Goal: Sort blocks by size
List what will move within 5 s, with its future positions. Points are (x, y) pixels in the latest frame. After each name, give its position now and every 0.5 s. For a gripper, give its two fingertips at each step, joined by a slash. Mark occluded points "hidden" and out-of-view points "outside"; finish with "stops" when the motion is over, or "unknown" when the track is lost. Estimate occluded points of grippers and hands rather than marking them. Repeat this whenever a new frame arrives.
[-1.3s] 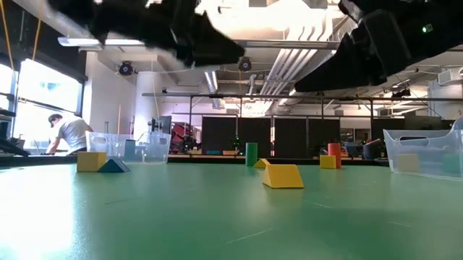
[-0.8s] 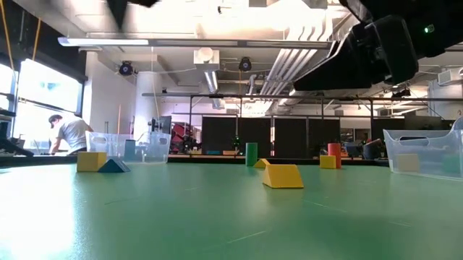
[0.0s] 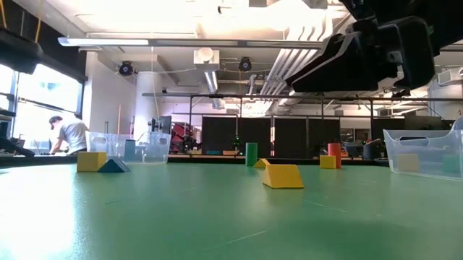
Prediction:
yellow cylinder: hidden hidden hidden hidden hidden hidden hidden (151, 96) (148, 122) (148, 142) (147, 147)
robot's left gripper: outside outside outside outside outside outside (145, 65)/(138, 66) (150, 95)/(155, 96) (149, 122)/(153, 122) (148, 142)/(153, 143) (146, 142)/(156, 142)
robot's right gripper: (292, 88)/(287, 85) (294, 89)/(288, 87) (294, 89)/(288, 87) (295, 90)/(288, 88) (295, 90)/(288, 88) (295, 90)/(288, 88) (296, 89)/(289, 89) (297, 89)/(289, 90) (282, 78)/(279, 84) stops

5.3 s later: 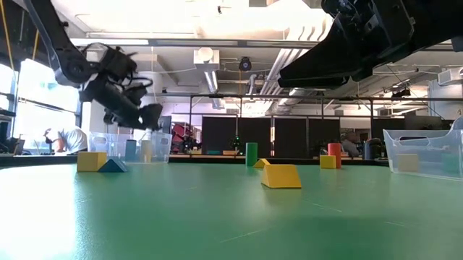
robot's left gripper: (148, 127)/(159, 128) (166, 87)/(174, 87) (179, 86)/(183, 84) (151, 49)/(148, 46) (93, 29)/(89, 26) (52, 131)/(52, 132) (77, 148)/(80, 153) (23, 156)/(20, 149) outside outside outside
robot's right gripper: (281, 76)/(279, 84) (281, 76)/(279, 84) (271, 67)/(274, 75) (264, 70)/(267, 80) (262, 73)/(265, 82) (264, 75)/(266, 85) stops

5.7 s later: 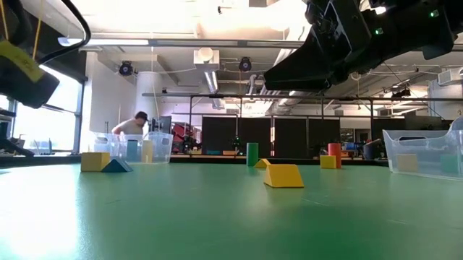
green triangular block: hidden hidden (24, 166) (125, 110) (226, 55) (253, 52) (261, 39) (263, 37) (285, 35) (386, 30) (447, 27)
robot's left gripper: outside outside outside (94, 138)/(97, 132) (242, 54)/(242, 41) (257, 61)/(256, 46) (263, 45)/(262, 28) (264, 48)/(263, 31) (266, 51)/(265, 30) (259, 59)/(258, 37) (248, 94)/(252, 80)
robot's right gripper: (264, 79)/(266, 87) (265, 80)/(266, 88) (265, 81)/(266, 89) (273, 74)/(269, 79) (270, 62)/(261, 49) (262, 58)/(249, 45) (259, 49)/(245, 37) (245, 56)/(237, 47) (247, 58)/(241, 48) (299, 63)/(289, 54) outside

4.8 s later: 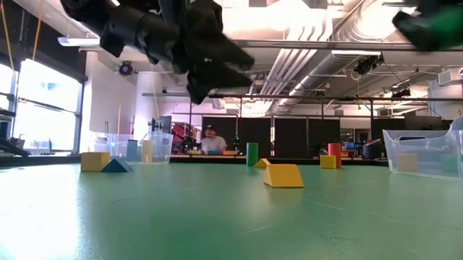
robot's left gripper: (252, 83)/(254, 66) (248, 94)/(252, 81) (248, 95)/(251, 82) (247, 96)/(251, 83) (248, 96)/(251, 85) (241, 106)/(244, 96) (220, 132)/(225, 129) (227, 112)/(231, 106) (230, 95)/(230, 89) (230, 95)/(231, 89) (234, 93)/(236, 88)
robot's right gripper: outside/(432, 54) outside outside outside outside/(443, 53) (301, 89)/(301, 92) (276, 85)/(280, 88) (269, 111)/(277, 113) (260, 124)/(268, 126) (242, 134)/(250, 132) (248, 141)/(255, 142)

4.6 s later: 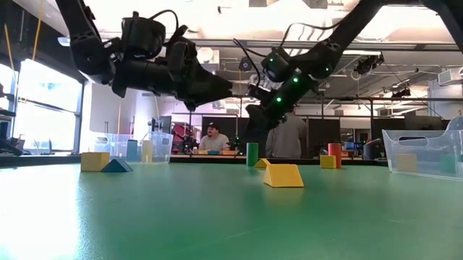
green cylinder: (252, 155) (251, 154) (249, 153) (245, 144) (239, 137) (233, 144) (227, 152) (224, 155) stops
robot's left gripper: (233, 93)/(233, 87) (233, 93)/(236, 88) (231, 95)/(235, 90) (231, 95)/(235, 90) (215, 72)/(219, 67) (200, 80)/(205, 76) (201, 80)/(206, 74) (205, 71)/(207, 65) (220, 90)/(224, 85) (228, 130)/(234, 128) (227, 134)/(233, 132)
robot's right gripper: (244, 136)/(252, 135) (247, 140)/(253, 142) (245, 150)/(249, 150) (243, 133)/(246, 135) (230, 127)/(230, 129) (225, 133)/(223, 135) (222, 137)/(220, 141) (259, 101)/(254, 106) (286, 95)/(284, 104) stops

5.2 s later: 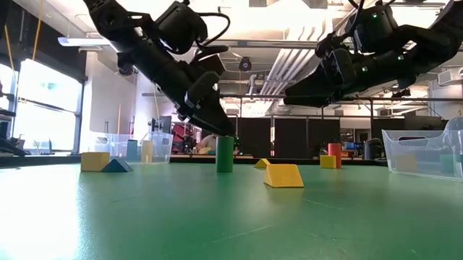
green cylinder: (224, 155) (226, 154) (227, 152) (217, 141) (167, 105) (158, 135) (159, 148) stops
robot's left gripper: (227, 136)/(233, 134) (227, 137)/(232, 136) (230, 145)/(235, 144) (225, 122)/(228, 122) (166, 98)/(170, 99) (161, 126)/(165, 125) (160, 136)/(167, 136) (165, 106)/(174, 105) (205, 85)/(211, 80) (216, 105)/(225, 102) (217, 105)/(226, 102)
robot's right gripper: (285, 93)/(284, 101) (285, 93)/(284, 102) (286, 95)/(284, 103) (286, 96)/(285, 104) (286, 97)/(285, 105) (286, 97)/(285, 105) (286, 97)/(285, 105) (285, 97)/(285, 105) (282, 109)/(290, 117) (318, 147)/(326, 147) (316, 159)/(325, 157)

